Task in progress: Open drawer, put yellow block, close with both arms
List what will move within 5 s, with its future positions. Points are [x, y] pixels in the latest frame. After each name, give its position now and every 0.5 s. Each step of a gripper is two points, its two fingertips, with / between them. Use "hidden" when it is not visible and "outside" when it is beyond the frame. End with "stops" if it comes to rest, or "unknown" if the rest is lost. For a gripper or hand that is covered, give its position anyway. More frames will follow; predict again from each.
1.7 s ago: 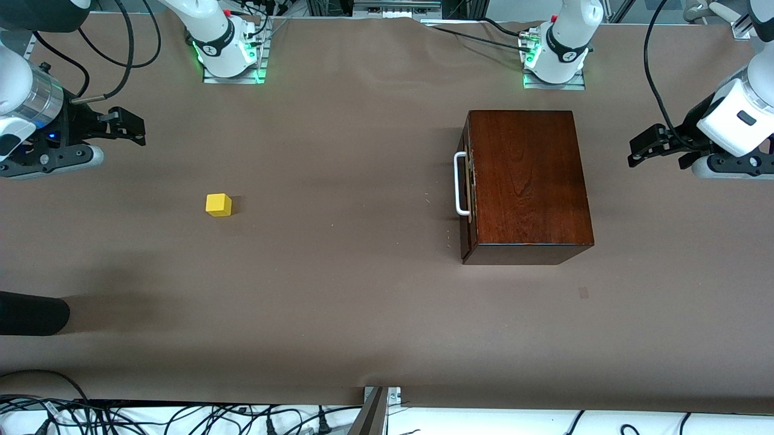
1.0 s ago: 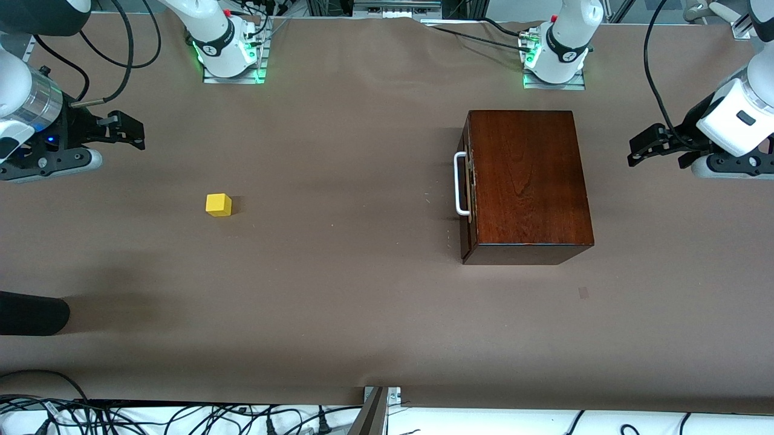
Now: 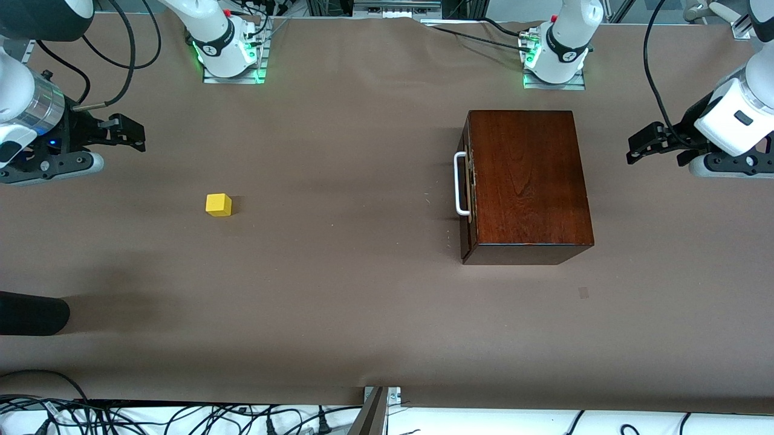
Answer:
wooden drawer with white handle: [514, 185] [514, 185] [514, 185] [514, 185] [514, 185] [514, 185] [514, 185] [507, 185] [492, 185] [481, 185] [476, 185]
robot's left gripper: [629, 158]/[677, 160] [628, 156]/[675, 158] [566, 132]/[613, 141] [464, 145]/[507, 148] [425, 164]/[462, 164] [431, 176]/[466, 177] [431, 185]/[464, 184] [425, 187]/[457, 186] [402, 187]/[434, 187] [390, 189]/[423, 188] [386, 191]/[418, 189]
robot's right gripper: [92, 156]/[141, 148] [90, 165]/[140, 157] [93, 166]/[143, 157] [98, 172]/[148, 162] [96, 182]/[146, 172] [100, 173]/[148, 163] [138, 204]/[179, 195] [174, 217]/[208, 211] [192, 215]/[224, 212] [198, 206]/[227, 203] [208, 207]/[225, 206]

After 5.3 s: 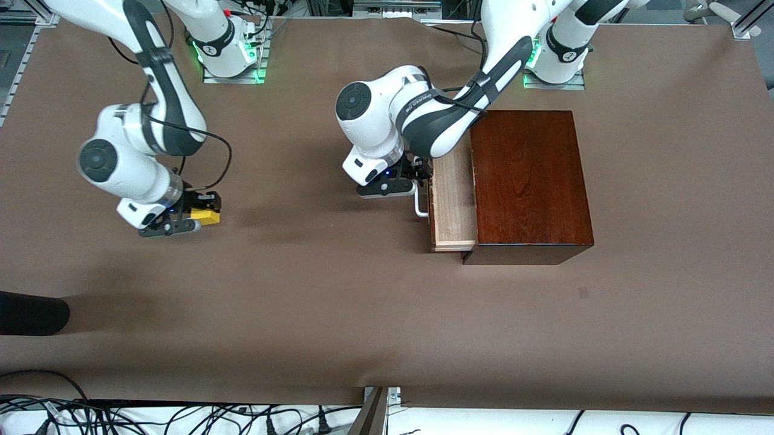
yellow block: [206, 211] [202, 210] [267, 190] [358, 166] [418, 139] [449, 125] [452, 142] [448, 150] [448, 157] [447, 163] [446, 166]
robot's left gripper: [387, 185]/[420, 182] [405, 164]/[443, 163] [501, 179]/[549, 183] [598, 183]/[649, 185] [650, 175]/[702, 178] [636, 163]/[686, 167] [634, 161]/[684, 165] [631, 161]/[681, 166] [629, 161]/[679, 166] stops
robot's right gripper: [197, 212]/[216, 210] [188, 212]/[211, 206] [251, 197]/[270, 180] [342, 181]/[351, 160] [426, 148]/[426, 129] [447, 131]/[444, 114] [450, 151]/[447, 135] [444, 161]/[441, 145] [444, 170]/[441, 154] [444, 174]/[441, 158] [446, 182]/[442, 154]

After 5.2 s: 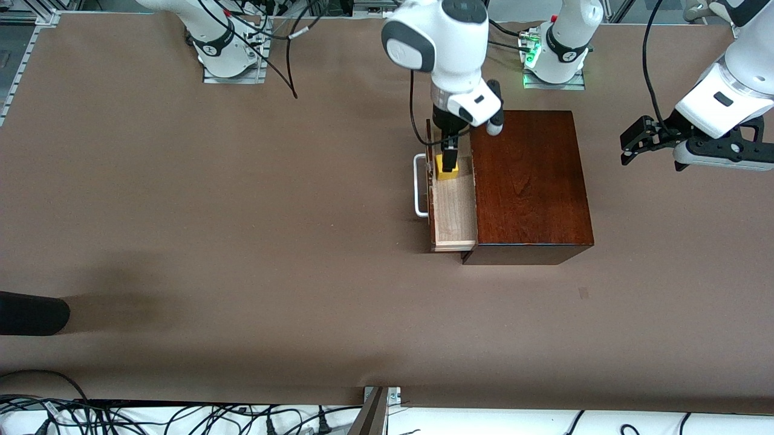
wooden drawer with white handle: [476, 185] [476, 185] [476, 185] [476, 185] [476, 185] [476, 185] [476, 185] [488, 185] [502, 185] [514, 185] [514, 185]
robot's left gripper: [624, 160]/[675, 166] [620, 159]/[671, 165] [572, 134]/[619, 150] [467, 121]/[497, 153] [386, 124]/[403, 160] [388, 158]/[388, 192] [407, 167]/[403, 199] [442, 168]/[438, 201] [450, 169]/[446, 202] [441, 174]/[443, 209] [497, 190]/[517, 228]
robot's right gripper: [447, 171]/[446, 142] [383, 190]/[400, 158] [236, 197]/[284, 169] [129, 180]/[180, 160] [100, 179]/[148, 166] [92, 174]/[140, 161] [78, 174]/[127, 163] [74, 170]/[122, 160] [77, 173]/[125, 163] stops

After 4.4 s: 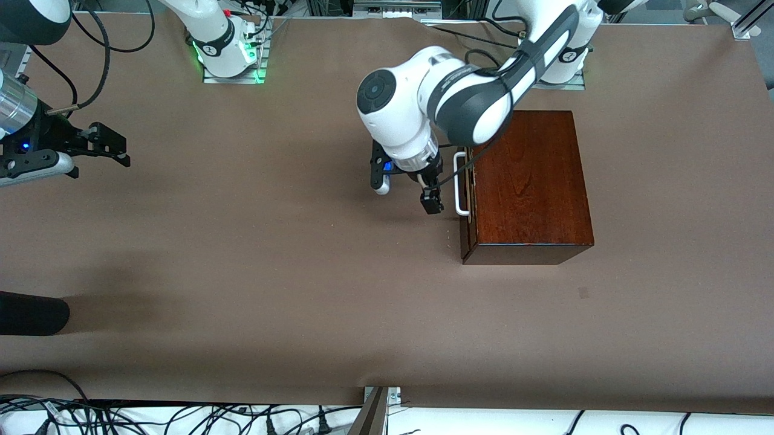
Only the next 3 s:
robot's left gripper: [441, 174]/[441, 208] [488, 188]/[506, 225] [551, 195]/[588, 229] [619, 177]/[667, 198] [640, 153]/[691, 160] [657, 151]/[708, 155] [650, 149]/[700, 151]

